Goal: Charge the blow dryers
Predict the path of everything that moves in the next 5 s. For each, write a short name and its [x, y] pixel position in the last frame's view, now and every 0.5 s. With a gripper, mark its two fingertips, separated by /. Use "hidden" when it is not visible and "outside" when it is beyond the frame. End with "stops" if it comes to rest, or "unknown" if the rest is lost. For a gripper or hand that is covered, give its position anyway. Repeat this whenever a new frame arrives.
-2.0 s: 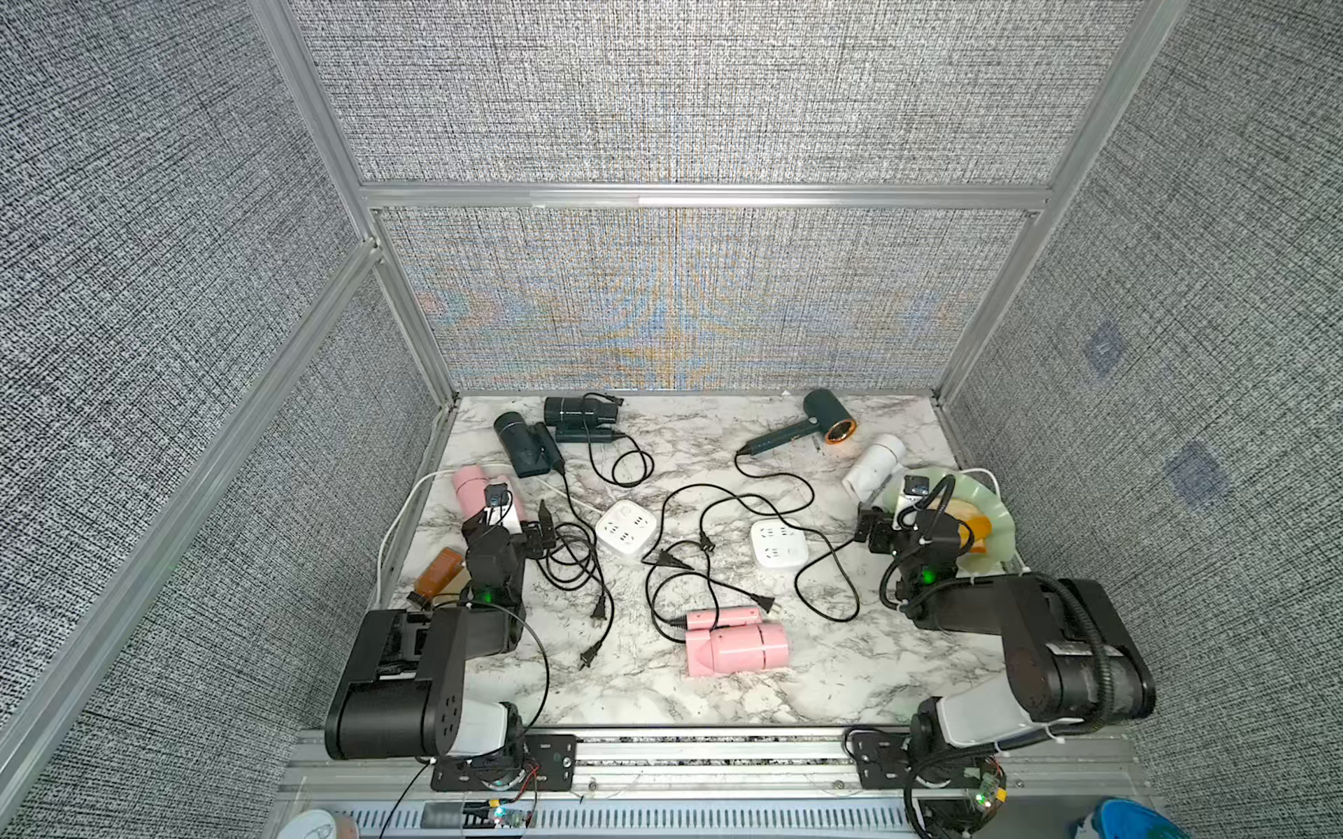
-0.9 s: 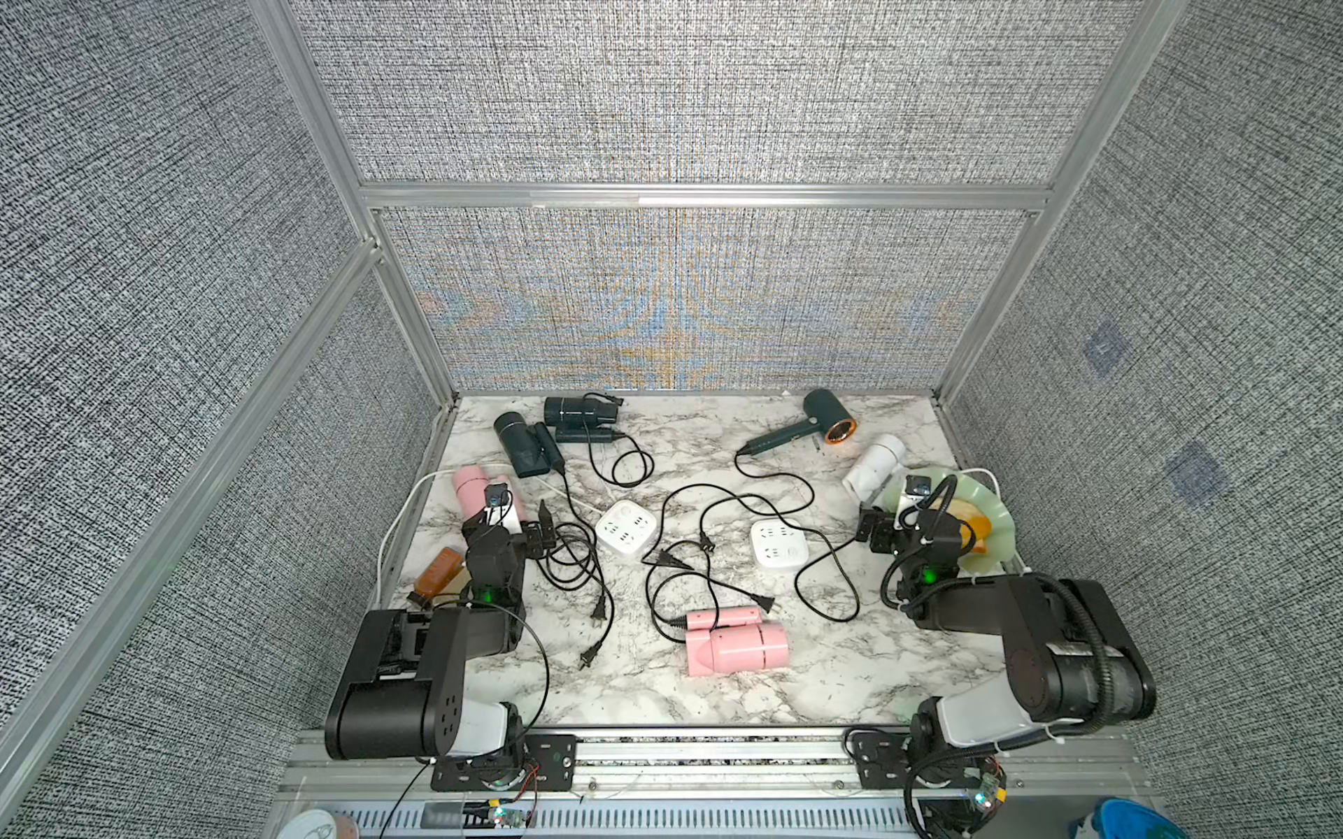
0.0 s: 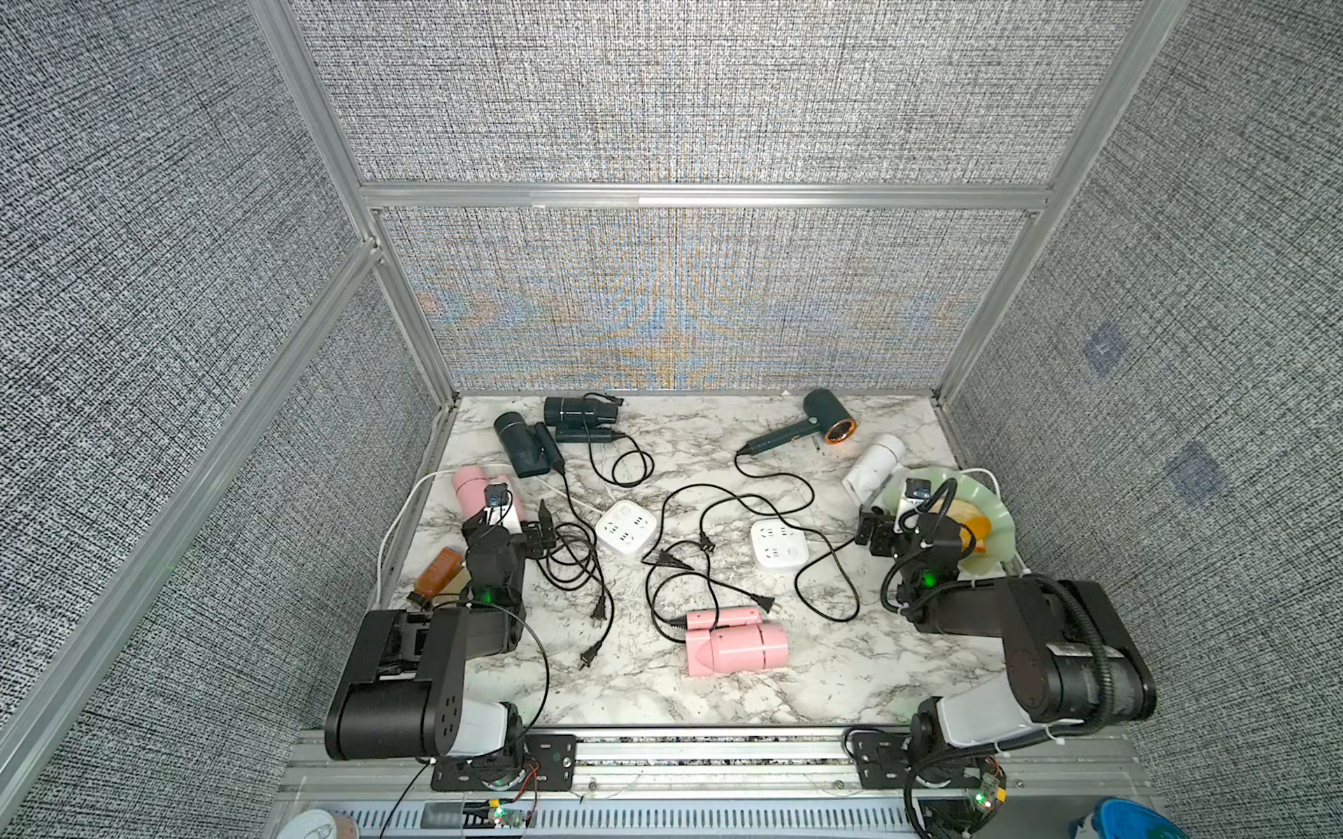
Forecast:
left gripper: [544, 501]/[544, 516] [537, 497]/[539, 512] [539, 468]/[544, 482] [558, 447]/[564, 464] [567, 417]/[573, 434] [585, 403]/[588, 419] [592, 401]/[594, 417] [594, 399]/[596, 413] [594, 400]/[596, 410] [595, 399]/[597, 405] [605, 390]/[607, 396]
right gripper: [862, 508]/[858, 537] [869, 505]/[862, 533] [879, 468]/[871, 499] [839, 476]/[842, 508] [806, 487]/[814, 520] stops

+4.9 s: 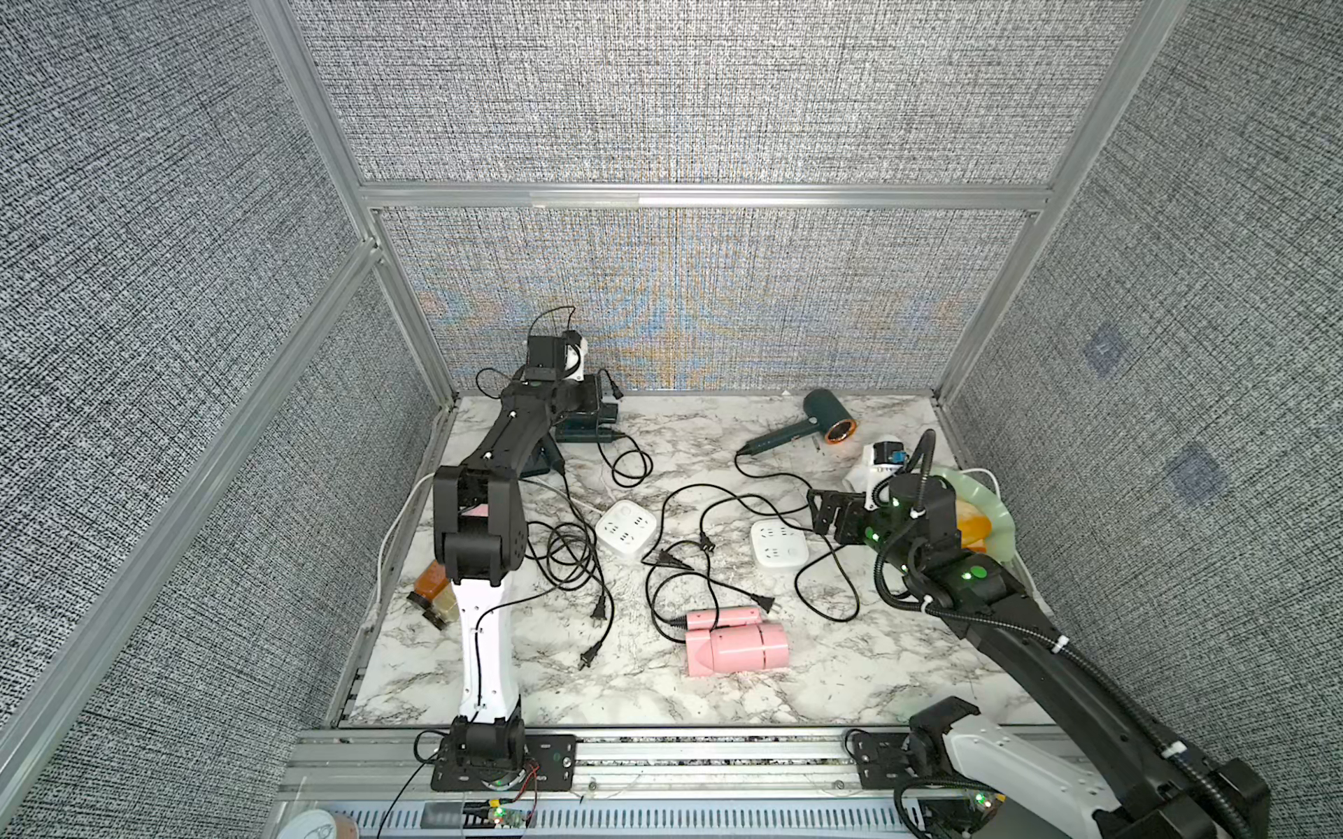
black blow dryer plug: [615, 390] [667, 409] [695, 445] [701, 455] [704, 455] [708, 460] [709, 461] [722, 459] [745, 454] [762, 455] [761, 465]
left gripper: [600, 388]/[602, 394] [638, 401]/[638, 407] [664, 433]/[664, 439] [672, 442]/[672, 449] [675, 441]/[675, 447] [678, 445]/[678, 451] [682, 447]/[682, 453] [681, 448]/[679, 456] [685, 446]/[681, 454] [704, 447]/[700, 456] [729, 452]/[728, 461]
right gripper: [808, 491]/[814, 526] [764, 480]/[781, 510] [721, 463]/[742, 484] [709, 453]/[727, 473] [706, 451]/[723, 471] [700, 451]/[714, 467] [695, 449]/[708, 464] [711, 448]/[719, 462] [737, 445]/[740, 459] [754, 445]/[755, 457] [756, 451]/[756, 464]

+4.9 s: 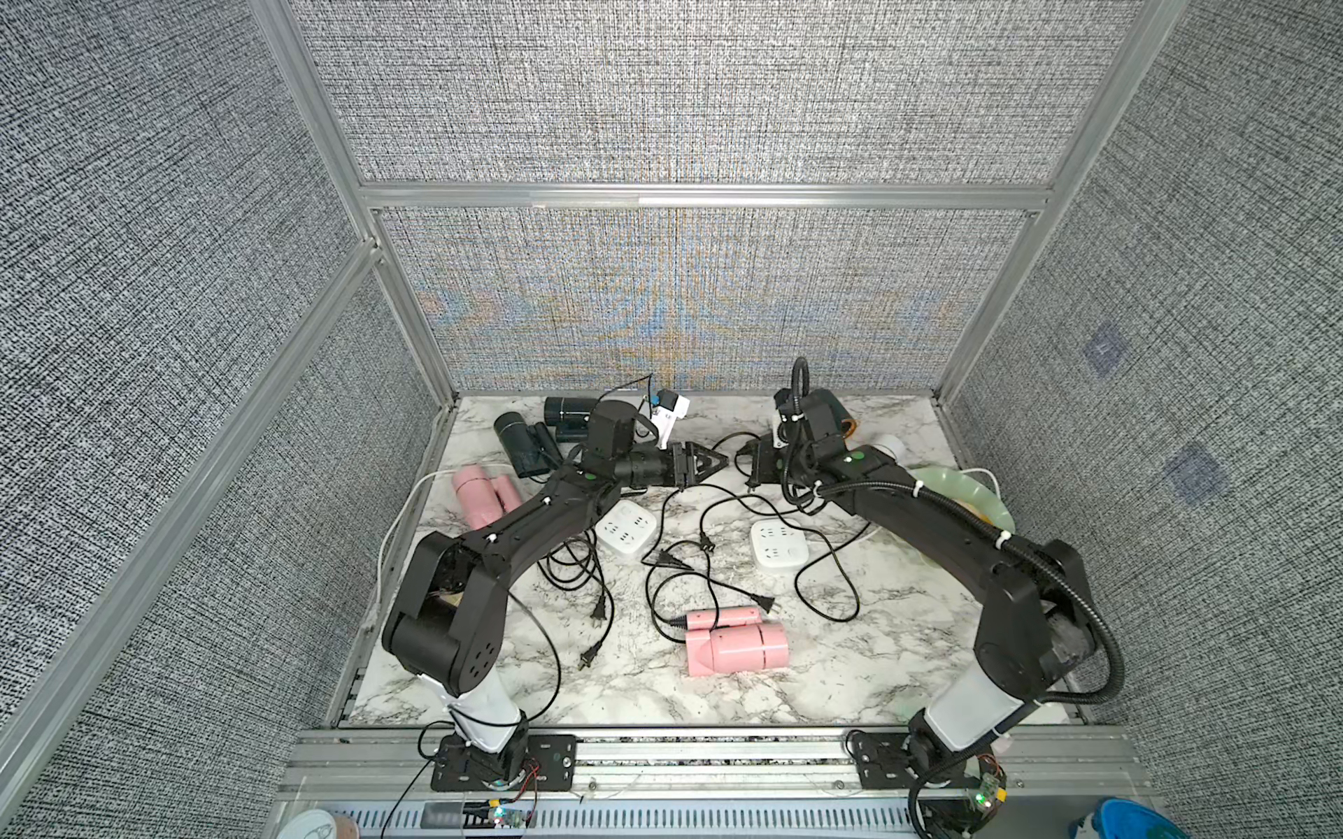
black blow dryer plug: [762, 461] [756, 478] [750, 493] [744, 486] [732, 492] [727, 506] [723, 515] [720, 505] stops
left gripper: [726, 455]/[726, 464] [739, 439]/[733, 451] [746, 433]/[740, 445] [749, 432]/[743, 443] [748, 439]/[743, 449] [750, 453]/[745, 463] [751, 462]/[746, 470] [753, 459]/[749, 470] [720, 500]/[714, 514] [717, 513]/[710, 530] [730, 503]/[724, 522]
right gripper: [755, 449]/[755, 461] [757, 462]/[757, 474] [754, 476]/[754, 487] [744, 475]/[748, 485] [743, 484]/[747, 494] [738, 487]/[742, 495] [731, 479]/[736, 488] stops

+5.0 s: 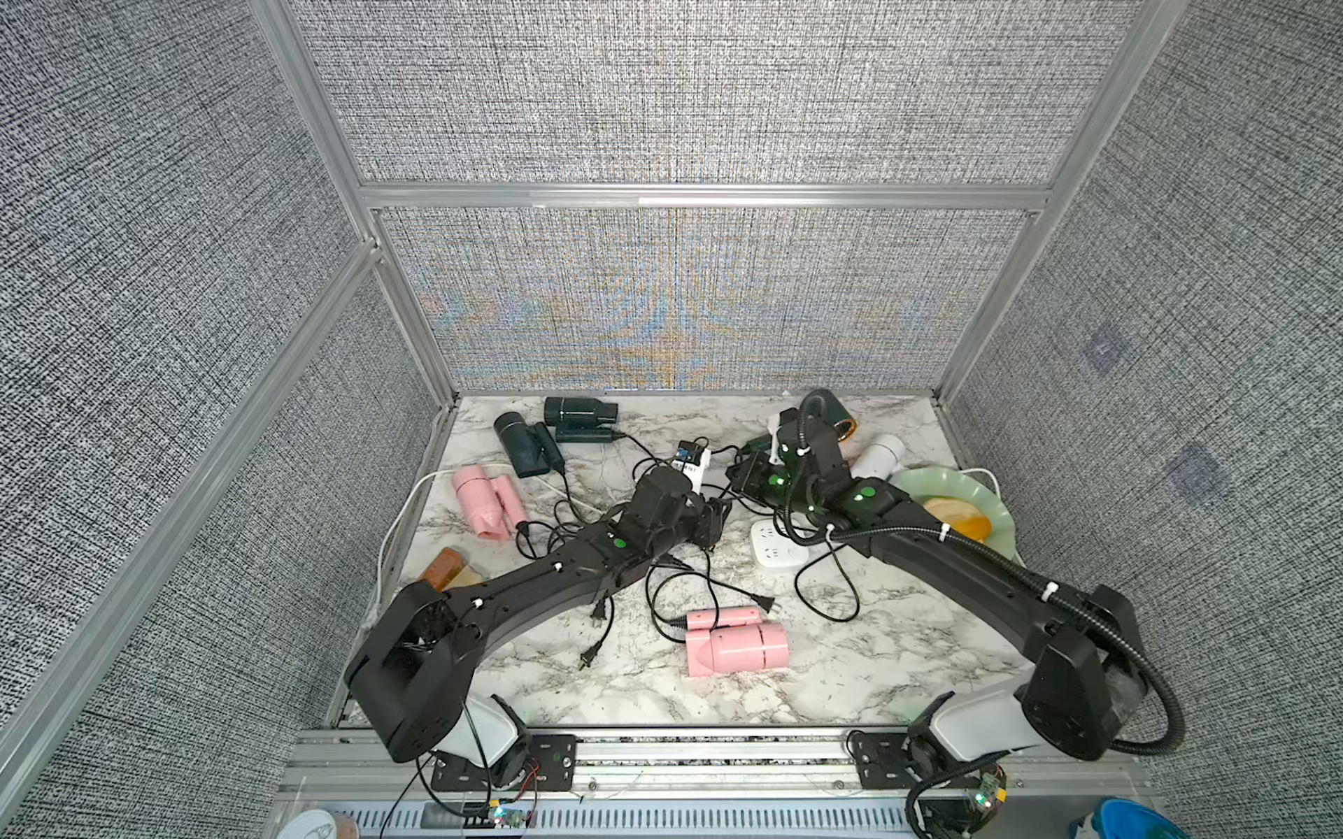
left gripper: [730, 503]/[724, 522] [728, 504]/[722, 522] [725, 505]/[719, 522] [725, 505]/[719, 521] [728, 504]/[721, 519] [723, 508]/[717, 520] [713, 516]/[709, 525] stops
right gripper: [728, 470]/[732, 478] [728, 470]/[732, 478] [728, 470]/[732, 478] [730, 469]/[733, 479] [734, 468]/[736, 480] [729, 459]/[738, 480] [725, 469]/[739, 489] [711, 476]/[723, 496] [698, 477]/[709, 499] stops

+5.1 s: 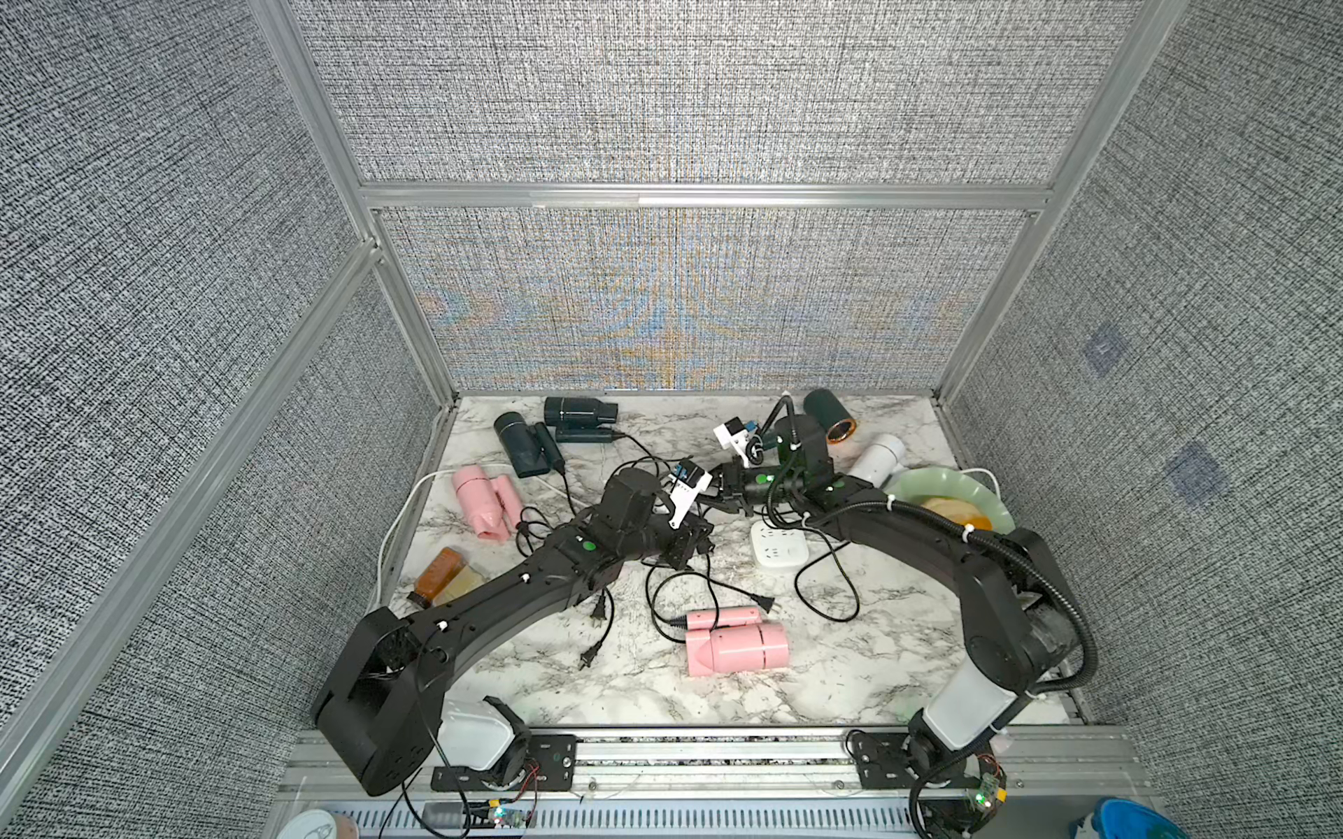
black blow dryer plug: [699, 516] [700, 518] [701, 520] [702, 519] [703, 518] [699, 511] [680, 506] [658, 509] [644, 516] stops
left gripper: [709, 522]/[705, 529] [709, 523]/[705, 530] [709, 524]/[705, 530] [709, 523]/[705, 529] [709, 521]/[705, 527] [706, 514]/[702, 521] [687, 508]/[685, 516] [664, 508]/[661, 516] [651, 514]/[646, 522] stops
right gripper: [692, 480]/[701, 501] [694, 478]/[702, 497] [696, 477]/[703, 494] [698, 475]/[704, 493] [699, 472]/[707, 493] [703, 460]/[719, 484] [719, 460]/[737, 488] [737, 470]/[753, 502] [749, 491]/[764, 524] [743, 499]/[762, 535] [734, 499]/[755, 533]

